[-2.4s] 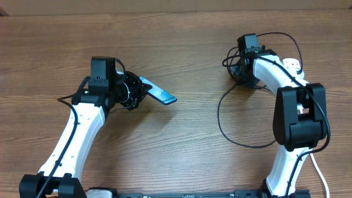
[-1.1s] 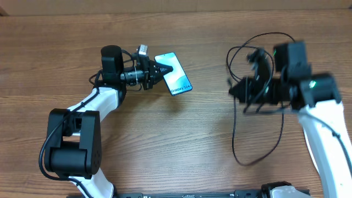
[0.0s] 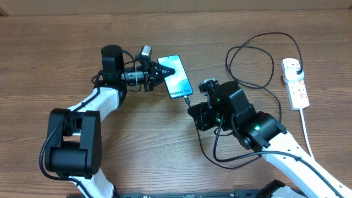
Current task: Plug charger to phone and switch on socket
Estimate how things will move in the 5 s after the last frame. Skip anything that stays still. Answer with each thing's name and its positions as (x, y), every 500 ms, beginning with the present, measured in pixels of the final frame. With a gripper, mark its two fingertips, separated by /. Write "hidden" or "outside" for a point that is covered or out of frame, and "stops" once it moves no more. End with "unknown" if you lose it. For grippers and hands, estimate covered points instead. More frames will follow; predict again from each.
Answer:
robot's right gripper: (190, 111)/(190, 111) (189, 111)/(189, 111) (190, 110)/(190, 110) (190, 109)/(190, 109) (190, 109)/(190, 109) (190, 109)/(190, 109) (191, 110)/(191, 110) (191, 110)/(191, 110) (188, 109)/(188, 109) (187, 112)/(192, 110) (182, 121)/(193, 116)

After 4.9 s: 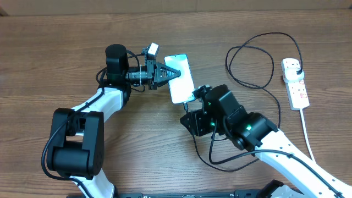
blue-screen smartphone: (180, 79) (179, 77) (178, 76) (181, 75) (186, 76) (189, 85) (182, 98) (175, 104) (173, 105) (174, 107) (175, 109)
black charger cable: (250, 93) (250, 93) (250, 92) (250, 93) (251, 93) (250, 96) (249, 98) stops
robot's left gripper: (180, 74)/(180, 74) (180, 74)/(180, 74) (178, 73)/(179, 73) (180, 71)/(180, 71) (187, 70)/(187, 70) (189, 80)/(190, 80) (180, 97)/(181, 96) (171, 100)/(174, 100) (171, 100)/(174, 100) (173, 104)/(176, 104) (171, 105)/(177, 104)
robot's right gripper: (182, 121)/(194, 117) (185, 113)/(190, 111) (185, 110)/(185, 110) (182, 109)/(184, 108) (180, 110)/(197, 104) (208, 85)/(239, 83) (241, 74)/(266, 86) (241, 76)/(260, 92) (237, 75)/(256, 91) (237, 75)/(256, 91) (253, 75)/(270, 93)

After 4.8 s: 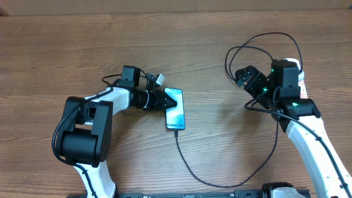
robot's left gripper: (172, 105)/(177, 104) (170, 105)/(178, 104) (167, 102)/(180, 100) (165, 101)/(180, 99) (164, 102)/(179, 99) stops
robot's right gripper: (240, 73)/(258, 89) (278, 75)/(293, 98) (298, 73)/(313, 98) (301, 77)/(305, 83) (316, 83)/(317, 84) (307, 83)/(308, 84) (302, 82)/(302, 83) (300, 82)/(301, 82) (299, 82)/(299, 83) (298, 83)/(299, 83) (297, 85)/(297, 85)

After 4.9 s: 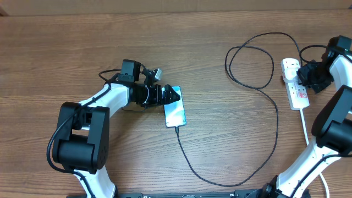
robot's left gripper: (163, 103)/(178, 99) (162, 105)/(178, 100) (160, 104)/(177, 100) (155, 100)/(173, 97) (149, 93)/(168, 91) (144, 90)/(164, 87) (144, 90)/(164, 87) (131, 97)/(154, 96) (96, 95)/(129, 99) (86, 118)/(122, 123) (87, 121)/(122, 126)
robot's right gripper: (298, 84)/(298, 84) (289, 87)/(289, 87) outside outside outside outside outside outside outside outside outside

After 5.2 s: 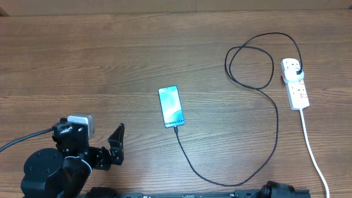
robot's left gripper: (87, 121)/(122, 126) (87, 123)/(122, 127) (87, 123)/(122, 127) (87, 123)/(122, 127) (87, 123)/(122, 127) (90, 129)/(124, 131) (92, 130)/(123, 131) (97, 118)/(126, 119) (97, 115)/(127, 118) (96, 115)/(126, 117) (92, 116)/(122, 116)
robot's right gripper: outside (295, 111)/(323, 109) (272, 105)/(293, 106) (266, 108)/(284, 112) stops

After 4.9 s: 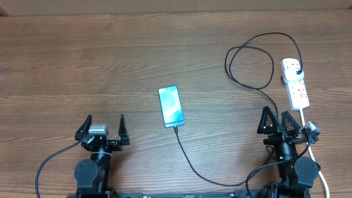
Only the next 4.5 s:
robot's right gripper: (266, 108)/(284, 112) (266, 108)/(284, 112) (266, 108)/(284, 112) (245, 115)/(274, 108) (245, 116)/(274, 107) (252, 113)/(283, 108) (256, 111)/(287, 109) (256, 111)/(287, 109) (251, 112)/(281, 108) (250, 112)/(281, 108)

